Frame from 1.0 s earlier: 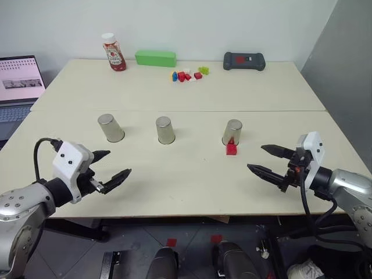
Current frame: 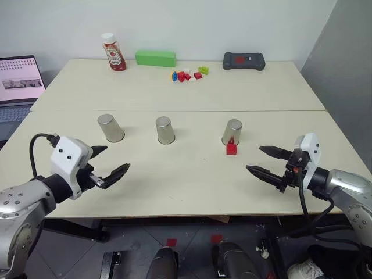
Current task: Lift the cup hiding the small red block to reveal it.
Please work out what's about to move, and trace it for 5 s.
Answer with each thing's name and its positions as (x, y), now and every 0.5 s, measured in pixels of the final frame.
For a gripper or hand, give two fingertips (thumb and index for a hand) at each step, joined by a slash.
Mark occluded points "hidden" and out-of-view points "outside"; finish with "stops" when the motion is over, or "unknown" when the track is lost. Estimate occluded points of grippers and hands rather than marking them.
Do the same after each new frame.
steel cup: (232, 133) (232, 133) (232, 133) (229, 120) (223, 127) (170, 133) (172, 133) (172, 133) (172, 133) (172, 133) (168, 120)
steel cup: (165, 130) (165, 130) (165, 130) (165, 130) (165, 130) (231, 131) stops
small red block: (231, 150) (231, 150) (231, 150) (231, 150) hidden hidden hidden hidden hidden hidden (173, 138)
left gripper: (108, 147)/(130, 164) (108, 145)/(131, 162) (112, 149)/(135, 166) (114, 145)/(136, 163) (114, 148)/(136, 165) (115, 145)/(136, 163) (121, 141)/(142, 156) (151, 127)/(167, 141) (164, 122)/(180, 136) (169, 124)/(184, 135) (163, 110)/(179, 120)
right gripper: (259, 148)/(245, 166) (257, 146)/(245, 166) (257, 152)/(245, 170) (257, 149)/(244, 169) (255, 152)/(243, 171) (253, 152)/(241, 171) (235, 142)/(224, 164) (230, 145)/(219, 169) (226, 153)/(216, 180) (222, 149)/(212, 176) (222, 149)/(212, 176)
hand on the left: outside outside (295, 116)/(281, 112) (237, 123)/(217, 125) (232, 132)/(213, 134) (178, 138)/(162, 140) (292, 104)/(282, 103) outside outside outside outside
hand on the right: outside outside outside outside (162, 130)/(152, 138) (227, 132)/(220, 136) outside outside outside outside outside

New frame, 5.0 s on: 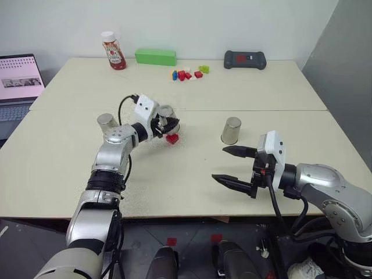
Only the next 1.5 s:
steel cup: (168, 120) (141, 126) (139, 130) (139, 130)
left gripper: (163, 110)/(179, 120) (134, 117)/(152, 123) (131, 119)/(151, 125) (130, 110)/(153, 116)

